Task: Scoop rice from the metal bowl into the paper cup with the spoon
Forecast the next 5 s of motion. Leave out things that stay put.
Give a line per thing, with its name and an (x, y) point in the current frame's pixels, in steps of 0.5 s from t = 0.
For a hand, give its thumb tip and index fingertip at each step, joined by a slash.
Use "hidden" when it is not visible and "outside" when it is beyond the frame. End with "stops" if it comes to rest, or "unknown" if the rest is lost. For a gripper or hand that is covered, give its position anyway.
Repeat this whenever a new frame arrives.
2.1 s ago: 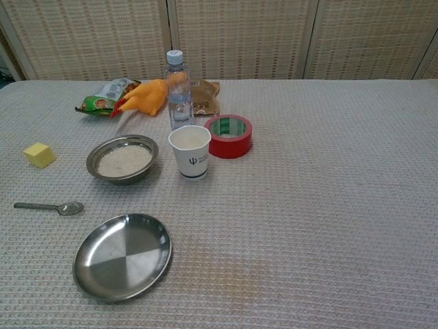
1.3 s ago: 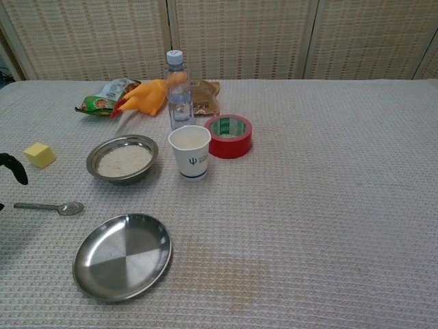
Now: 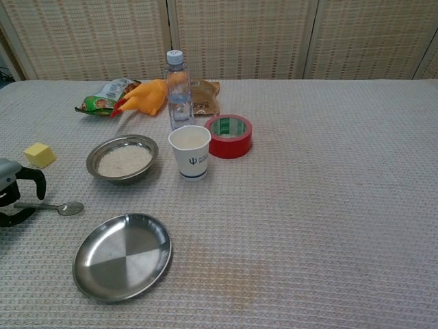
metal spoon: (52, 208) (52, 208) (50, 209) (47, 209) (43, 195) (61, 155) (81, 145) (100, 150) (101, 156) (102, 159) (103, 148)
five-fingered robot hand: (34, 209)/(41, 198) (33, 211)/(38, 202) (31, 212)/(35, 205) (28, 212)/(31, 204) (25, 195)/(28, 187) (42, 152)/(46, 144) (61, 139)/(67, 131) (79, 141)/(88, 134) (80, 149)/(86, 141) (82, 154)/(86, 147) (83, 146)/(86, 138)

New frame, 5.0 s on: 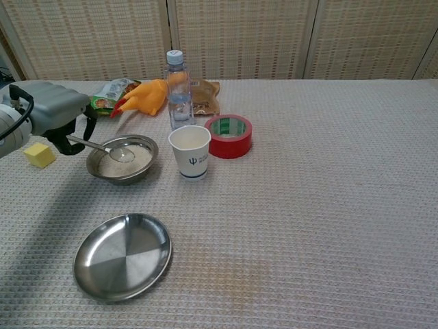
metal spoon: (103, 148) (105, 136) (138, 125) (163, 127) (168, 127) (170, 124) (171, 123) (172, 111) (172, 113) (166, 109) (74, 155)
five-fingered robot hand: (83, 146)/(86, 138) (83, 136)/(86, 130) (116, 125)/(118, 119) (141, 124)/(143, 117) (146, 121)/(149, 113) (147, 114)/(153, 106) (149, 113)/(157, 105) (149, 100)/(157, 91) (149, 102)/(155, 93) (142, 101)/(146, 91) (51, 150)/(55, 141)

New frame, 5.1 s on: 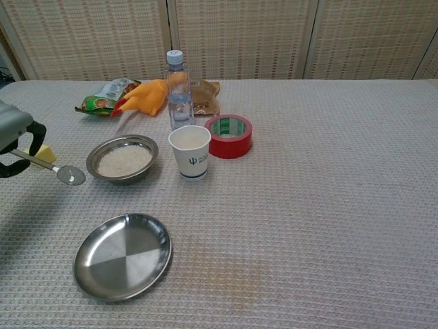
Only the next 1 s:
metal spoon: (51, 167) (34, 204) (34, 208)
five-fingered robot hand: (28, 162)/(32, 154) (9, 201)/(27, 181) (3, 189)/(28, 147)

